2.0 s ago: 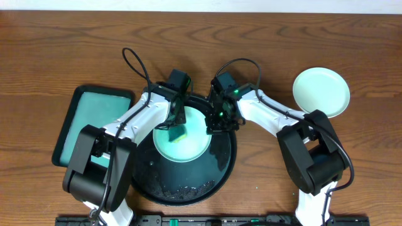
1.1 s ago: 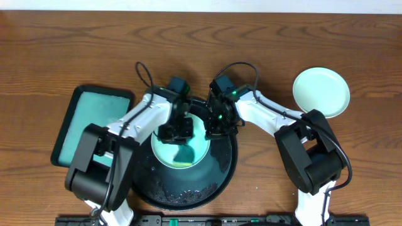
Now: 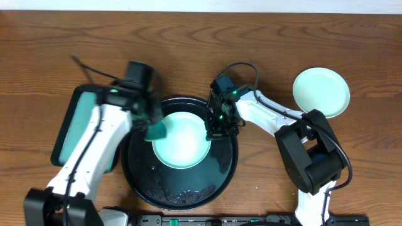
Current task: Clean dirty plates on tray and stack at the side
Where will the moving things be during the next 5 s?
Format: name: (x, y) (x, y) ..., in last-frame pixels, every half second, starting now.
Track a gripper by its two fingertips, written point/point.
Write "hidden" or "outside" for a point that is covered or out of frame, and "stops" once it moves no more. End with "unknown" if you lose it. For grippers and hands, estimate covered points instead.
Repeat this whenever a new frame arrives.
mint green plate: (182, 140) (182, 140) (182, 140) (182, 141) (182, 142) (183, 145) (184, 131) (193, 122) (208, 121) (211, 118) (208, 115)
green and yellow sponge: (155, 126) (100, 120) (101, 121) (101, 122) (100, 122) (96, 120) hidden hidden hidden hidden hidden
robot's left gripper: (149, 117)/(151, 117) (88, 113)/(91, 112) (97, 127)/(99, 126) (113, 125)/(127, 120) (107, 121)/(130, 113) (95, 125)/(120, 111) (95, 131)/(119, 116) stops
robot's right gripper: (208, 139)/(208, 139) (208, 139)/(208, 139) (208, 139)/(208, 139) (208, 139)/(208, 139) (208, 139)/(208, 139) (210, 142)/(210, 142) (204, 129)/(204, 129) (228, 113)/(228, 113) (240, 108)/(240, 108) (230, 107)/(230, 107) (217, 109)/(217, 109)

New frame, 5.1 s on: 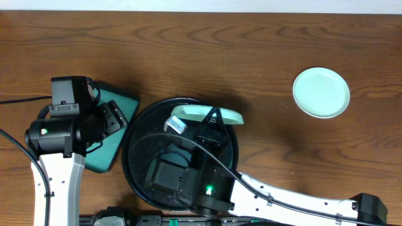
mint green plate: (208, 115) (208, 114) (207, 113) (204, 114) (221, 100) (242, 82) (263, 65) (337, 83) (321, 91) stops
robot's left gripper: (96, 131)/(120, 116) (96, 131)/(120, 116) (96, 131)/(120, 116) (96, 131)/(120, 116) (96, 131)/(120, 116) (96, 131)/(120, 116) (96, 131)/(120, 116) (96, 131)/(120, 116) (96, 131)/(120, 116) (96, 131)/(120, 116) (84, 128)/(112, 114)
robot's right gripper: (216, 109)/(216, 109) (215, 108)/(215, 108) (215, 108)/(215, 108) (215, 108)/(215, 108) (207, 110)/(207, 110) (206, 111)/(206, 111) (292, 78)/(292, 78) (354, 104)/(354, 104) (342, 105)/(348, 113) (325, 95)/(331, 101) (302, 72)/(332, 79)

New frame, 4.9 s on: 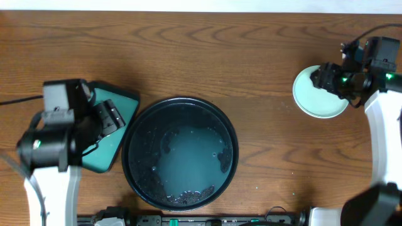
robot's left gripper: (90, 128)/(116, 114) (72, 173)/(104, 161) (71, 196)/(104, 186) (73, 199)/(106, 188) stops
robot's right gripper: (310, 75)/(329, 81) (292, 73)/(324, 76) (293, 74)/(324, 77) (293, 74)/(324, 77) (292, 74)/(324, 77) (292, 74)/(324, 77) (297, 73)/(331, 75) (304, 101)/(341, 100) (299, 120)/(339, 113) (290, 126)/(328, 119) (288, 125)/(325, 118)

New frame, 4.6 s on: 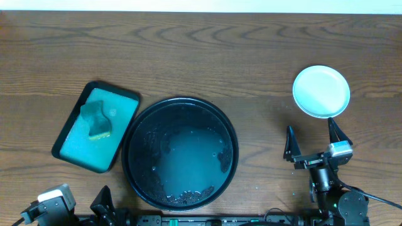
robot's left gripper: (73, 199)/(106, 188) (73, 199)/(106, 188) (73, 199)/(106, 188) (73, 199)/(106, 188) (73, 199)/(106, 188) (73, 199)/(106, 188) (64, 188)/(98, 176) (58, 129)/(94, 126) (88, 118)/(119, 118) (93, 119)/(121, 118) (100, 122)/(127, 120)
robot's right gripper: (290, 126)/(327, 118) (287, 125)/(323, 118) (281, 130)/(314, 125) stops

